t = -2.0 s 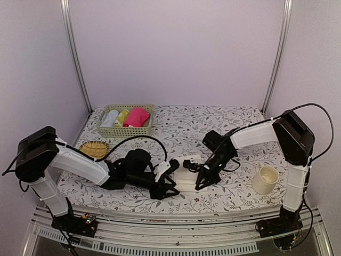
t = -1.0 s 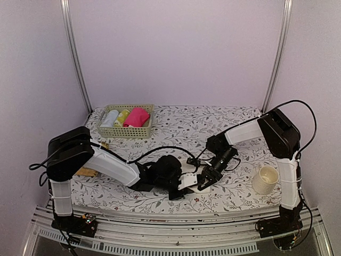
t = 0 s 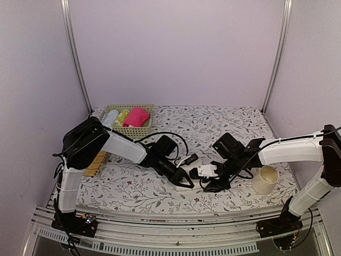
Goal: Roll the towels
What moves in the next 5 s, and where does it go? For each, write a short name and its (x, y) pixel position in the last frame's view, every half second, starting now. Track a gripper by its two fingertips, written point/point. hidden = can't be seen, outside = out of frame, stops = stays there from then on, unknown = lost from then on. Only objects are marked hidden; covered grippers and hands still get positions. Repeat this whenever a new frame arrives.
cream towel: (192, 179) (191, 179) (185, 183) (184, 184) (187, 183) (190, 182) (192, 181) (190, 180) (187, 179) (186, 183) (185, 188)
robot's left gripper: (192, 186)/(192, 187) (190, 186)/(191, 187) (170, 178)/(174, 182) (177, 186)/(180, 198) (186, 190)/(187, 196) (189, 192)/(190, 195) (194, 185)/(195, 187) (191, 186)/(191, 186) (189, 185)/(190, 185) (173, 177)/(177, 181) (163, 187)/(167, 197)
robot's right gripper: (205, 190)/(203, 182) (196, 188)/(196, 183) (196, 194)/(195, 193) (191, 192)/(191, 192) (191, 193)/(191, 192) (201, 175)/(199, 171) (208, 181)/(207, 175) (200, 192)/(198, 183) (195, 189)/(194, 182) (193, 190)/(192, 188) (192, 193)/(192, 191)

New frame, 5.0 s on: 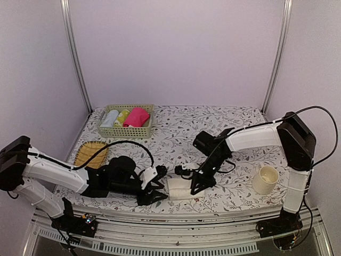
cream towel: (185, 188) (186, 188) (186, 188) (191, 184) (192, 183) (190, 183) (187, 183) (185, 183) hidden hidden hidden
robot's left gripper: (164, 187)/(167, 196) (179, 184)/(181, 196) (186, 190)/(187, 193) (189, 186)/(190, 189) (191, 183)/(192, 184) (190, 185)/(191, 185) (171, 176)/(175, 182) (176, 181)/(180, 194) (188, 185)/(188, 198) (190, 186)/(190, 198) (193, 188)/(193, 196)
robot's right gripper: (192, 193)/(192, 191) (192, 190)/(192, 190) (192, 191)/(192, 190) (206, 168)/(205, 164) (209, 181)/(208, 173) (198, 190)/(197, 183) (193, 185)/(193, 183) (192, 184)/(192, 183) (194, 189)/(194, 189) (195, 189)/(195, 189) (202, 180)/(201, 179)

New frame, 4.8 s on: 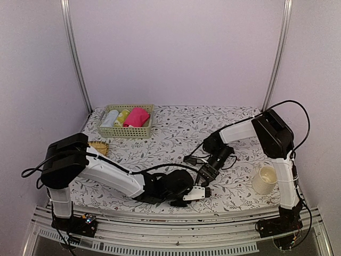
cream towel: hidden (194, 187) (192, 187) (190, 187) hidden hidden hidden hidden hidden (164, 122) (145, 112)
robot's left gripper: (192, 187)/(192, 197) (195, 188)/(195, 195) (193, 186)/(194, 190) (190, 186)/(191, 188) (189, 185)/(191, 187) (166, 176)/(171, 183) (167, 183)/(172, 197) (179, 183)/(181, 194) (177, 180)/(178, 186) (156, 105)/(160, 108) (144, 110)/(148, 111)
robot's right gripper: (197, 188)/(196, 187) (219, 162)/(219, 157) (216, 179)/(215, 170) (204, 189)/(202, 178) (198, 188)/(197, 182) (190, 189)/(189, 184) (187, 189)/(186, 185) (188, 191)/(188, 187) (203, 175)/(200, 167) (223, 158)/(224, 151) (223, 157)/(224, 150)

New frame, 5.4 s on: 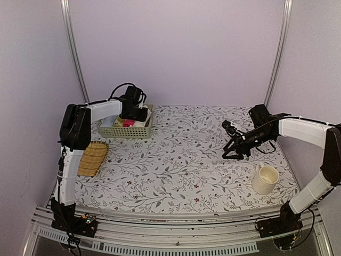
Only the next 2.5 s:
robot's left gripper: (141, 117)/(145, 117) (141, 120)/(144, 120) (140, 121)/(148, 121) (138, 120)/(151, 121) (136, 107)/(152, 108) (128, 100)/(146, 103)
robot's right gripper: (223, 157)/(224, 150) (223, 157)/(224, 151) (223, 158)/(224, 151) (223, 158)/(224, 151) (225, 150)/(227, 143) (248, 101)/(262, 98)

